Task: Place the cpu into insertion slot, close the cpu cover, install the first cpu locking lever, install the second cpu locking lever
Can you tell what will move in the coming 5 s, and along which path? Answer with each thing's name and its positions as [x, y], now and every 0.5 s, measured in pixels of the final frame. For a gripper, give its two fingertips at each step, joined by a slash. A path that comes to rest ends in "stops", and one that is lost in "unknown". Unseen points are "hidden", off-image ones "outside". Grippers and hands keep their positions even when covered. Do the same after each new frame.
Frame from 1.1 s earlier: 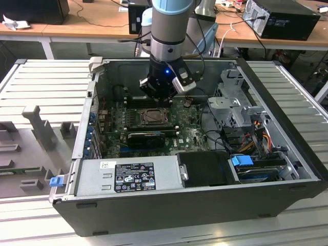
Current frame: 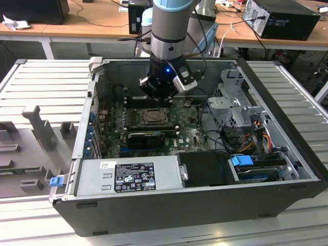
gripper: [161, 108]/[160, 108] [161, 110]/[161, 110] [162, 113]/[161, 113] [162, 112]/[162, 112] [162, 117]/[162, 117] [161, 118]/[161, 118] [158, 119]/[158, 119] [153, 120]/[153, 120] [150, 122]/[150, 122] [148, 123]/[148, 123] [145, 123]/[145, 123]

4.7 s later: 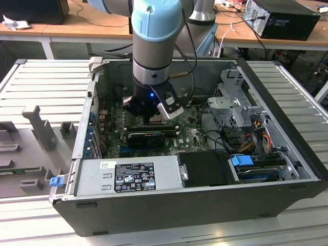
gripper: [146, 123]/[146, 123] [145, 124]/[145, 124] [145, 125]/[145, 125] [143, 125]/[143, 125] [143, 126]/[143, 126] [142, 126]/[142, 126] [141, 126]/[141, 126] [141, 127]/[140, 127] [141, 126]/[140, 126] [140, 126]/[140, 126] [140, 120]/[140, 120]

